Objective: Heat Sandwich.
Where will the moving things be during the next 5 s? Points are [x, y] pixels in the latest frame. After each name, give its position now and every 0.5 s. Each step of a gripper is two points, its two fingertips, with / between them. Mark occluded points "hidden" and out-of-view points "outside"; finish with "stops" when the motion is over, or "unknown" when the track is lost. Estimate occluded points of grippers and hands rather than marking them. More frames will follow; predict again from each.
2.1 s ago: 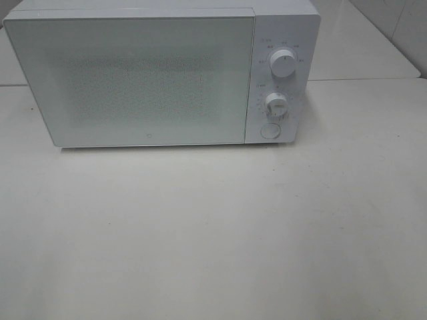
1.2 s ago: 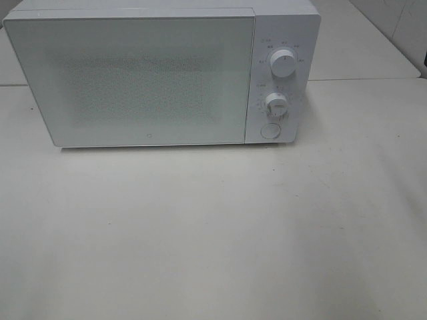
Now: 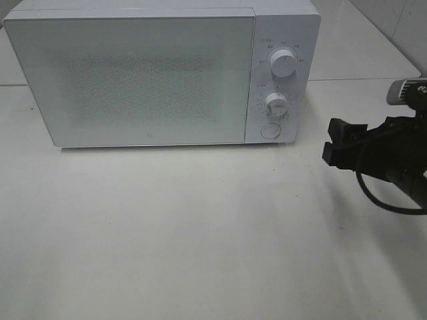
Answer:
black robot gripper: [334, 127]/[338, 127] [304, 151]/[308, 151] [292, 153]/[295, 153] [301, 146]/[304, 148] [316, 147]/[317, 151] [317, 154]/[317, 158] [307, 154]/[307, 158] [284, 143]/[284, 147] [278, 136]/[278, 140] [272, 129]/[272, 133] [271, 130]/[271, 134]

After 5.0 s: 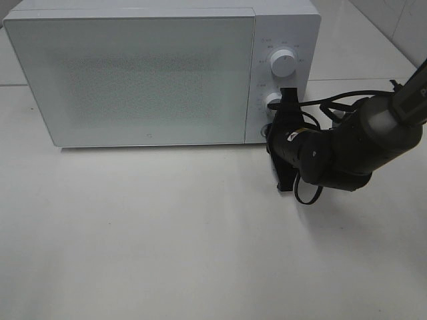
white microwave door: [138, 80] [138, 80] [118, 105] [92, 135] [65, 156] stops
black robot gripper: [271, 130]/[271, 134] [270, 129]/[270, 133] [270, 128]/[270, 132] [269, 127]/[269, 131] [268, 127]/[268, 131] [267, 129]/[267, 133] [270, 131]/[270, 135] [271, 136]/[271, 140] [274, 149]/[274, 153] [277, 163]/[278, 166] [280, 177]/[283, 180]

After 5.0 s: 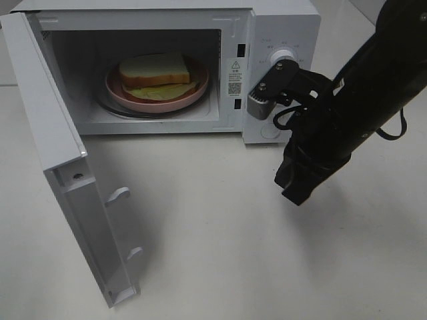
black robot gripper: [280, 177]/[283, 180] [281, 167]/[288, 183] [282, 150]/[285, 181] [259, 135]/[266, 168] [237, 120]/[248, 155] [213, 106]/[227, 142] [193, 97]/[204, 132] [176, 90]/[182, 124] [166, 86]/[169, 119] [168, 87]/[170, 117] [171, 95]/[171, 112]

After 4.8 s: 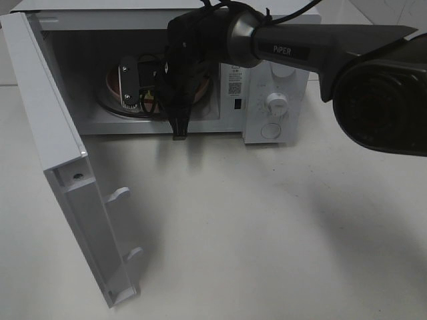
pink plate: [158, 84] [162, 84] [164, 84] [157, 86] [158, 88] [158, 91] [163, 98] [183, 107] [207, 119] [235, 133] [263, 151]
sandwich: [159, 77] [163, 77] [164, 77] [157, 79] [157, 80] [156, 82] [161, 88] [179, 98] [202, 108] [231, 121] [262, 138]
black robot gripper: [169, 93]/[170, 113] [172, 99]/[173, 110] [175, 103]/[176, 108] [179, 105]/[180, 110] [186, 108]/[188, 114] [191, 112]/[193, 118] [202, 120]/[204, 126] [226, 131]/[228, 137] [254, 144]/[256, 149] [290, 159]/[292, 165] [327, 179]/[330, 185]

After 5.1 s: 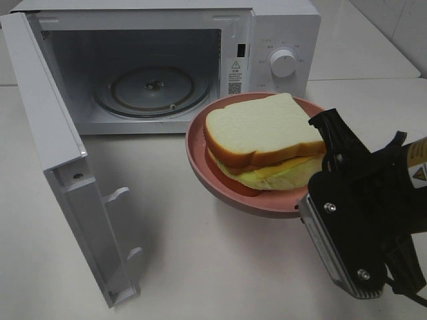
pink plate: [268, 155] [291, 156] [322, 145] [365, 147] [400, 149] [426, 150] [426, 155] hidden hidden hidden hidden
sandwich: [268, 142] [294, 143] [326, 134] [369, 135] [403, 137] [426, 138] hidden hidden hidden hidden hidden
black robot gripper: [334, 183]/[337, 189] [363, 187]/[365, 193] [392, 179]/[393, 185] [421, 180]/[421, 187] [426, 182]/[426, 189] [426, 185]/[426, 192] [426, 190]/[426, 196] [426, 191]/[426, 197] [426, 196]/[426, 202] [426, 202]/[426, 208] [425, 204]/[424, 210]

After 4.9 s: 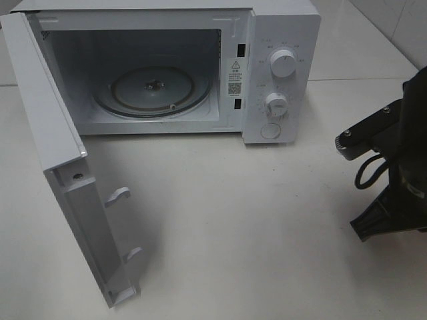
black robot gripper: [426, 204]/[426, 210] [415, 205]/[412, 211] [403, 206]/[399, 212] [389, 206]/[386, 212] [382, 203]/[376, 215] [384, 198]/[361, 222] [385, 192]/[354, 223] [390, 187]/[363, 216] [397, 185]/[372, 214] outside outside

